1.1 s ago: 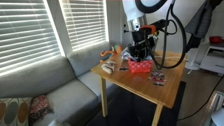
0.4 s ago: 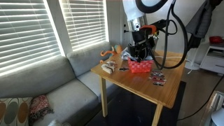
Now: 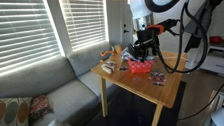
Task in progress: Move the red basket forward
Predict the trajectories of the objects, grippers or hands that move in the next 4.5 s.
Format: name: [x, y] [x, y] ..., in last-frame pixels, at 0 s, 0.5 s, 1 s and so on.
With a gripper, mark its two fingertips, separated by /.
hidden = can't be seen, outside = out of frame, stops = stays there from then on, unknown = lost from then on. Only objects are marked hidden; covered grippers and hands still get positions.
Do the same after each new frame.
red woven basket: [140, 65] [140, 65] [140, 65] [138, 64] [132, 63] [127, 61] [124, 61] [121, 60] stops
black clamshell case: [137, 51] [137, 51] [137, 51] [134, 50] [129, 49] [125, 48] [122, 47] [120, 47] stops
grey and white cloth: [134, 56] [134, 56] [134, 56] [132, 55] [127, 54] [123, 53] [120, 53] stops
gripper: [154, 55]/[143, 62] [158, 56]/[147, 62] [155, 60]/[146, 67] [148, 61]/[141, 66] [142, 60]/[134, 64] [137, 59]/[129, 63] [132, 58]/[125, 61] [134, 59]/[126, 62] [145, 57]/[137, 62] [159, 42]/[150, 46]

